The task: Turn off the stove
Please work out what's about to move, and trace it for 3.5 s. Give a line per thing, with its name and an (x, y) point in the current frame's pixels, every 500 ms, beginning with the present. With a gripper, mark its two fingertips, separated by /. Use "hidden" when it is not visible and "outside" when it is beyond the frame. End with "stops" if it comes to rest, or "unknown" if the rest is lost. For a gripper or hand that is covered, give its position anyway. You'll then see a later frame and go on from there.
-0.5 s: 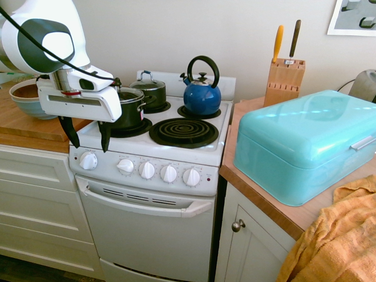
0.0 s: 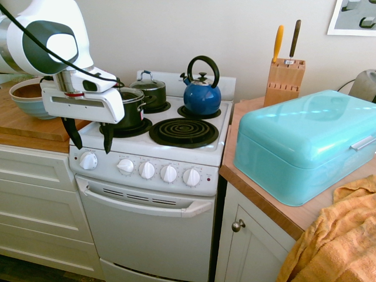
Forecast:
robot gripper: (81, 149)/(107, 154) (91, 154)/(115, 158) (102, 159)/(123, 162) (110, 158)/(123, 160) (118, 157)/(124, 158) (124, 159)/(126, 160) (127, 167)/(128, 167) (126, 172)/(128, 173)

